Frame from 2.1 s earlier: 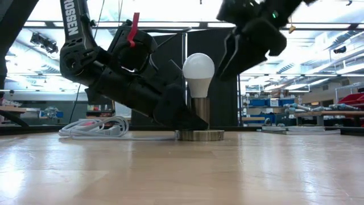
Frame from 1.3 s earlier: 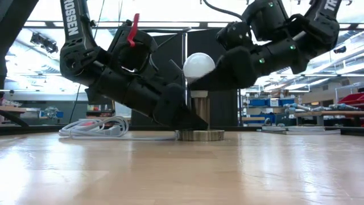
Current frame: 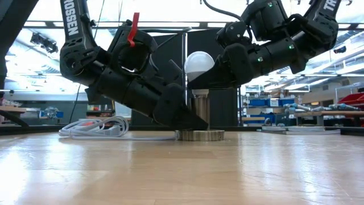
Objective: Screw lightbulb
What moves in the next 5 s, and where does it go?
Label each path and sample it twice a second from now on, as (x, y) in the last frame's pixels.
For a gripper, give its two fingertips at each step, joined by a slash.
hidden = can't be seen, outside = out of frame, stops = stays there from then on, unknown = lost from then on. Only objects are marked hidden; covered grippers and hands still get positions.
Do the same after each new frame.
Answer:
robot's right gripper: (189, 85)/(189, 87) (188, 95)/(190, 97) (187, 96)/(189, 98) (189, 94)/(192, 96) (184, 96)/(188, 99) (194, 97)/(197, 99) (199, 91)/(198, 93) (196, 90)/(196, 93) (194, 86)/(194, 90) (195, 87)/(195, 91) (198, 94)/(198, 97)

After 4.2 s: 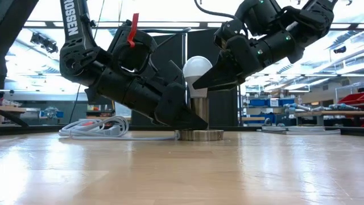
robot's right gripper: (194, 86)/(194, 90) (195, 88)/(195, 91) (197, 92)/(198, 96) (213, 93)/(212, 96) (202, 97)/(201, 100) (204, 97)/(204, 100) (207, 89)/(206, 92) (211, 88)/(209, 93) (207, 84)/(208, 89) (203, 80)/(204, 86) (204, 80)/(206, 86)

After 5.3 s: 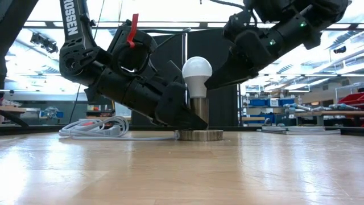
white light bulb: (197, 78) (201, 75) (201, 70) (201, 69) (202, 69) (207, 66) (230, 74) (288, 110) (296, 124) (274, 124) (262, 124)
metal lamp base with socket: (199, 123) (202, 122) (203, 122) (203, 122) (204, 122) (204, 121) (204, 121) (196, 122) (193, 123) stops
robot's left gripper: (199, 126)/(206, 126) (204, 128)/(209, 127) (208, 128)/(208, 127) (208, 128)/(208, 127) (209, 127)/(209, 125) (208, 127)/(210, 125) (207, 129)/(209, 127) (196, 129)/(204, 128) (189, 123)/(203, 125) (190, 88)/(206, 89) (236, 70)/(256, 59)
robot's right gripper: (206, 85)/(206, 87) (220, 86)/(209, 91) (223, 78)/(208, 82) (222, 87)/(207, 93) (221, 81)/(205, 86) (221, 87)/(206, 93) (234, 95)/(222, 100) (230, 101)/(232, 104) (246, 55)/(246, 62) (259, 49)/(259, 57) (272, 68)/(273, 75)

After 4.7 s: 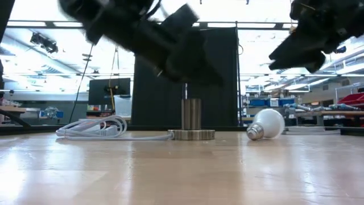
white light bulb: (266, 124) (260, 124) (265, 124) (282, 125) (305, 125) (315, 125) (322, 125) (329, 125) (335, 125) (337, 125) (341, 125)
metal lamp base with socket: (192, 123) (192, 123) (199, 123) (205, 123) (213, 122) stops
robot's left gripper: (208, 83)/(224, 83) (246, 93)/(267, 84) (253, 109)/(280, 105) (257, 115)/(282, 115) (270, 72)/(296, 76) (277, 102)/(291, 116) (299, 116)/(314, 134) (311, 111)/(331, 124) (311, 104)/(340, 112) (308, 118)/(341, 121) (309, 113)/(340, 118)
robot's right gripper: (271, 59)/(270, 68) (274, 75)/(276, 81) (286, 78)/(286, 82) (288, 71)/(288, 76) (289, 66)/(289, 71) (292, 64)/(292, 68) (291, 62)/(291, 67) (292, 62)/(291, 67) (348, 66)/(333, 73) (335, 112)/(334, 113) (347, 118)/(345, 120)

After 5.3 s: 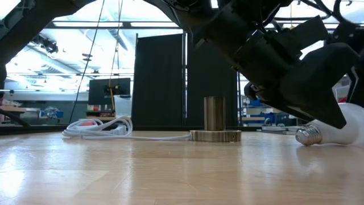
white light bulb: (336, 126) (330, 125) (326, 125) (315, 125) (311, 123) (318, 109) (316, 71) (306, 24) (306, 13) (304, 31) (264, 28)
robot's left gripper: (310, 113)/(341, 118) (307, 113)/(338, 116) (305, 115)/(338, 116) (293, 127)/(322, 130) (294, 129)/(313, 133) (301, 118)/(321, 121) (298, 78)/(316, 78) (292, 36)/(307, 33) (293, 24)/(307, 21) (292, 32)/(307, 27) (254, 33)/(265, 27)
robot's right gripper: (354, 113)/(351, 111) outside (353, 125)/(345, 122) (347, 125)/(339, 123) (348, 124)/(341, 122) (333, 75)/(330, 77) (313, 28)/(311, 36) outside outside outside outside

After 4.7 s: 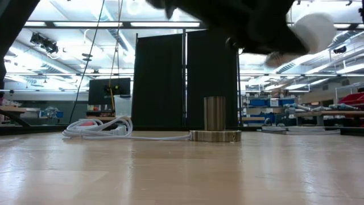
white light bulb: (304, 39) (237, 21) (229, 32) (221, 43) (215, 54) (214, 63) (212, 69) (211, 69) (208, 72) (213, 75) (214, 76)
robot's left gripper: (289, 51)/(304, 48) (234, 33)/(243, 26) (209, 47)/(216, 40) (211, 60)/(218, 53) (216, 65)/(224, 59) (216, 74)/(224, 70) (218, 82)/(226, 78) (218, 85)/(226, 81) (217, 86)/(226, 83) (223, 90)/(231, 87) (223, 91)/(231, 88)
robot's right gripper: outside outside (245, 2)/(243, 12) (238, 67)/(239, 73) (227, 68)/(230, 73) (225, 74)/(229, 79) (228, 74)/(230, 79) (228, 73)/(230, 79) (228, 75)/(230, 81) stops

